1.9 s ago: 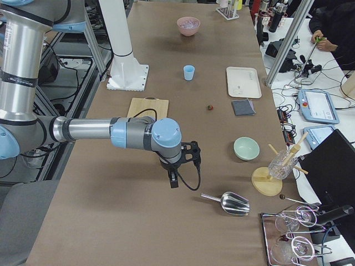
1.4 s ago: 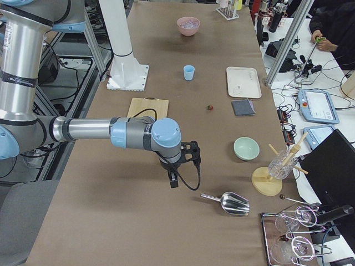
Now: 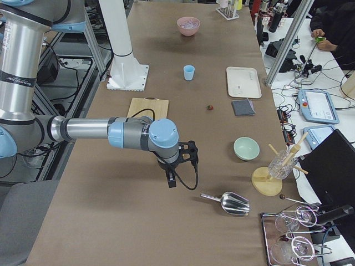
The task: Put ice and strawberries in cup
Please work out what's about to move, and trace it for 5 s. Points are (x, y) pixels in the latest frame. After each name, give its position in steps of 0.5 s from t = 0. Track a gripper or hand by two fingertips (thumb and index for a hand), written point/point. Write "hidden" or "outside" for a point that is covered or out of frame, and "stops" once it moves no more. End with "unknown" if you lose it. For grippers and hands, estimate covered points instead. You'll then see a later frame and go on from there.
clear ice cube: (187, 27) (187, 27) (187, 27) (187, 27) (187, 27) (187, 27) (187, 27) (187, 26) (190, 24) (191, 26) (191, 40)
hand on the left: (318, 35)/(314, 37) (324, 36)/(325, 40) (327, 37)/(331, 42) (327, 37)/(331, 42) (327, 37)/(331, 42) (327, 30)/(322, 34) (313, 36)/(310, 40) stops
robot's left gripper: outside/(193, 3) (197, 0)/(195, 5) (196, 12)/(193, 17) (193, 21)/(190, 26) (190, 26)/(187, 30) (189, 28)/(187, 31) (188, 29)/(186, 32) (187, 29)/(186, 31) (189, 25)/(188, 27) (194, 25)/(193, 26) (195, 36)/(194, 38)
robot's right gripper: (170, 163)/(173, 183) (169, 163)/(172, 183) (169, 163)/(172, 183) (168, 164)/(171, 184) (168, 164)/(171, 184) (168, 164)/(171, 184) (168, 163)/(171, 184) (168, 163)/(171, 183) (168, 162)/(171, 182) (169, 161)/(172, 181) (173, 158)/(177, 177)

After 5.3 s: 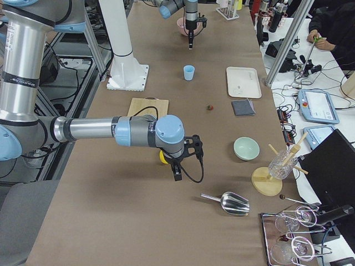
clear ice cube: (190, 49) (188, 62) hidden hidden hidden hidden hidden hidden hidden hidden hidden
robot's left gripper: (191, 48)/(191, 49) (188, 62)/(188, 64) (189, 67)/(189, 69) (193, 56)/(192, 62) (202, 33)/(200, 39) (201, 19)/(200, 24) (196, 19)/(196, 23) (196, 20)/(197, 24) (195, 22)/(195, 26) (192, 24)/(192, 28) (192, 26)/(192, 29)

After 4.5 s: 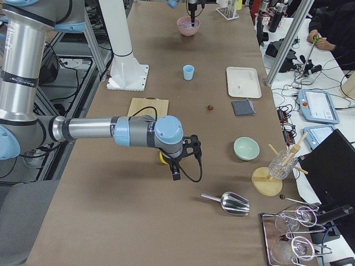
clear ice cube: (192, 26) (192, 26) (192, 25) (193, 24) (194, 22) (194, 34) (195, 48) (193, 59) (191, 65) hidden hidden
robot's left gripper: (192, 24)/(192, 28) (192, 26)/(192, 29) (192, 27)/(192, 29) (192, 26)/(192, 28) (193, 23)/(193, 25) (204, 24)/(204, 27) (200, 43)/(200, 46) (192, 60)/(193, 63) (189, 64)/(190, 68) (187, 62)/(189, 69) (198, 46)/(199, 53)
robot's right gripper: (172, 156)/(176, 176) (171, 157)/(175, 176) (170, 156)/(174, 175) (170, 155)/(173, 174) (170, 155)/(173, 174) (170, 155)/(173, 174) (170, 155)/(173, 175) (169, 156)/(172, 175) (168, 156)/(172, 175) (171, 154)/(174, 174) (192, 131)/(195, 149)

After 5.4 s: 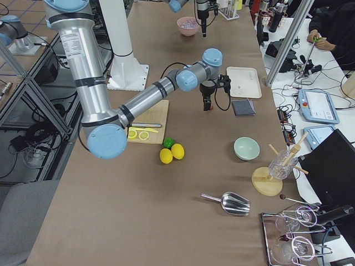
robot's left gripper: (204, 32)/(204, 39) (207, 25)/(206, 31) (207, 24)/(207, 31) (207, 24)/(207, 31) (207, 24)/(207, 31) (207, 24)/(207, 30) (210, 18)/(209, 25) (212, 13)/(211, 19) (211, 12)/(210, 19) (211, 11)/(210, 18) (212, 8)/(211, 15)
robot's right gripper: (204, 97)/(205, 110) (208, 93)/(210, 104) (207, 102)/(209, 112) (208, 104)/(211, 113) (209, 106)/(211, 112) (212, 102)/(212, 106) (209, 79)/(209, 83) (193, 65)/(193, 68) (187, 66)/(187, 69) (186, 64)/(186, 72) (195, 69)/(195, 79)

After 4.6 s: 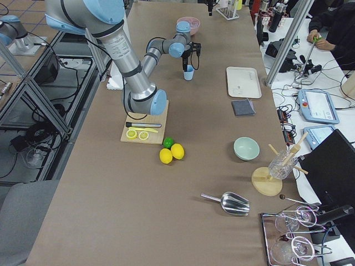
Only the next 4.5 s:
robot's left gripper: (211, 11)/(210, 17) (212, 6)/(211, 12) outside/(205, 4) outside stops
robot's right gripper: (187, 62)/(186, 72) (200, 74)/(201, 85) (206, 112)/(210, 125) (194, 150)/(199, 167) (190, 156)/(195, 175) stops

